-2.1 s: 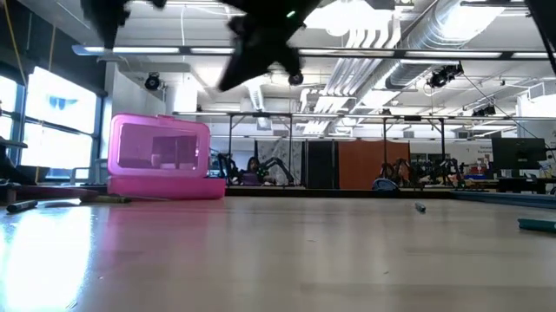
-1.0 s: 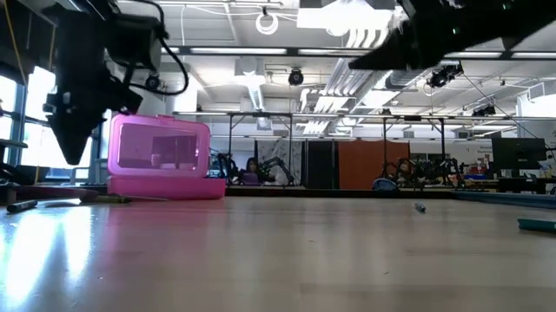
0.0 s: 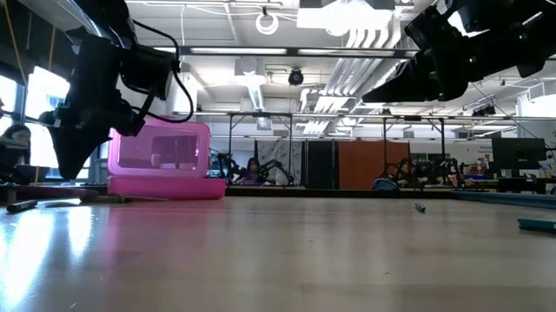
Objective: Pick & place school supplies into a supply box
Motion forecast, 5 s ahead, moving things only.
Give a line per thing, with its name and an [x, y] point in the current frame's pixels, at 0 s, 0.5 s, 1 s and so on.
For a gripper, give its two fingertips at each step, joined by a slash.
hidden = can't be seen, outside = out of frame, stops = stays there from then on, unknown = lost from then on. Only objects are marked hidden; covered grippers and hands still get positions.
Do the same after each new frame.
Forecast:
purple-handled scissors: [85, 196] [86, 196] [87, 196] [89, 196] [123, 172] [163, 143] [160, 181] hidden hidden hidden hidden
yellow crayon: [106, 199] [110, 199] [113, 199] [117, 199] [121, 201] [117, 202] [117, 202] [119, 201] stops
robot's left gripper: [66, 175]/[72, 177] [71, 175]/[74, 177] [56, 188]/[60, 189] [84, 198]/[91, 200] [115, 185]/[116, 184] [164, 149]/[166, 148] [156, 185]/[166, 185] [139, 179]/[149, 177] [156, 128]/[161, 126] [81, 96]/[87, 96] outside

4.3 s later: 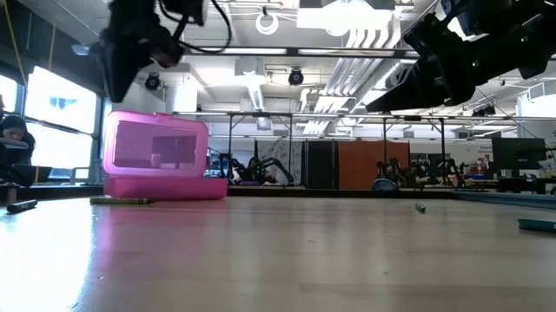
robot's left gripper: [115, 102]/[119, 101] outside outside outside outside outside outside [75, 165]/[89, 164] [91, 162]/[104, 164] [85, 167]/[98, 168] [83, 180]/[99, 176]
robot's right gripper: [367, 109]/[367, 109] [367, 102]/[367, 102] [364, 95]/[364, 95] [361, 84]/[361, 84] [361, 83]/[361, 83] [361, 83]/[361, 83] [360, 80]/[360, 80] [354, 55]/[354, 55] [361, 127]/[358, 124] [422, 166]/[410, 162] [435, 215]/[419, 209]

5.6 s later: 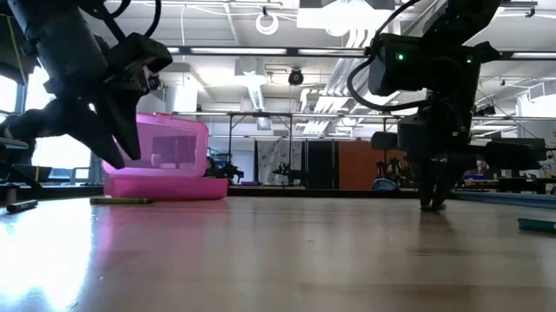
dark green crayon: [432, 208] [386, 176] [317, 142] [228, 114] [199, 122] [201, 151] hidden hidden hidden hidden hidden
robot's left gripper: [121, 167]/[138, 156] [131, 161]/[147, 149] [131, 161]/[147, 149] [130, 161]/[147, 149] [131, 161]/[147, 149] [130, 161]/[147, 149] [130, 161]/[147, 149] [107, 162]/[126, 149] [88, 156]/[108, 141] [92, 156]/[112, 141] [93, 156]/[112, 141]
robot's right gripper: [435, 217]/[430, 216] [412, 200]/[411, 200] [291, 110]/[291, 110] [221, 117]/[221, 117] [191, 118]/[191, 118] [195, 148]/[196, 148] [191, 148]/[195, 148] [233, 128]/[236, 127] [297, 63]/[297, 63] [349, 44]/[349, 44] [359, 68]/[359, 68]

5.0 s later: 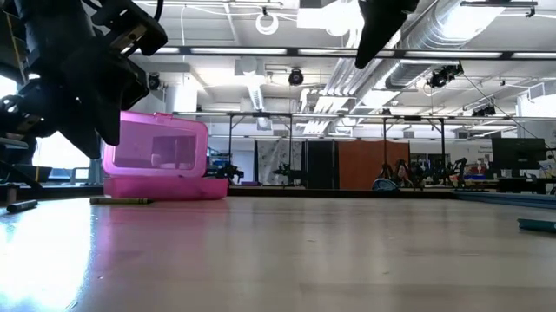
teal crayon: [539, 225] [539, 225] [539, 225] [540, 225] [542, 226] [543, 226] [518, 221] [384, 195] [264, 139] [224, 136] [197, 164]
robot's right gripper: [359, 68]/[359, 68] [387, 87]/[388, 87] [514, 181]/[516, 180] [519, 186]/[521, 189] [531, 206]/[534, 208] [533, 215]/[536, 216] [528, 233]/[529, 232] [397, 207]/[398, 207] [261, 110]/[261, 111] [218, 118]/[219, 119] [196, 150]/[196, 150]

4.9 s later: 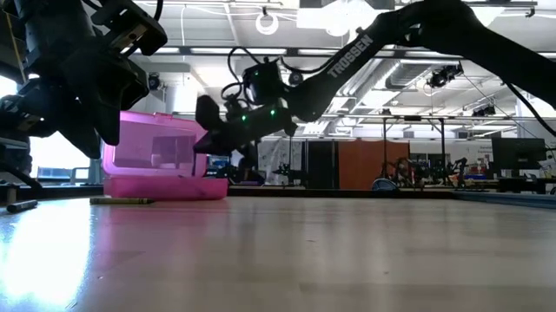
teal crayon: [195, 162] [204, 174] [208, 180] [208, 182] hidden hidden hidden hidden hidden hidden hidden
robot's left gripper: [92, 156]/[112, 141] [92, 156]/[112, 141] [110, 140]/[130, 121] [110, 140]/[130, 122] [110, 140]/[129, 122] [110, 140]/[130, 122] [100, 135]/[119, 115] [173, 136]/[183, 122] [160, 15]/outside [153, 5]/outside [153, 5]/outside
robot's right gripper: [194, 145]/[194, 146] [202, 162]/[202, 162] [204, 168]/[204, 168] [205, 170]/[205, 171] [204, 166]/[207, 169] [192, 149]/[199, 157] [183, 136]/[188, 143] [168, 152]/[172, 157] [147, 146]/[151, 150] [123, 155]/[132, 158] [138, 191]/[146, 193]

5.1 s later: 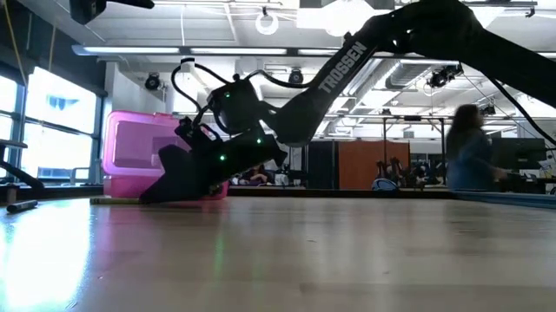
yellow crayon: [122, 201] [123, 201] [142, 191] [186, 169] hidden hidden hidden hidden hidden hidden hidden
robot's left gripper: [153, 5]/outside [154, 5]/outside [155, 1]/outside [154, 1]/outside [153, 1]/outside outside outside outside outside outside [156, 11]/[160, 0]
robot's right gripper: [140, 197]/[149, 198] [142, 211]/[146, 209] [142, 196]/[142, 196] [195, 151]/[195, 151] [207, 163]/[209, 163] [202, 148]/[208, 148] [220, 159]/[223, 160] [224, 167]/[224, 167] [206, 144]/[206, 144] [184, 156]/[184, 156] [191, 105]/[191, 105]

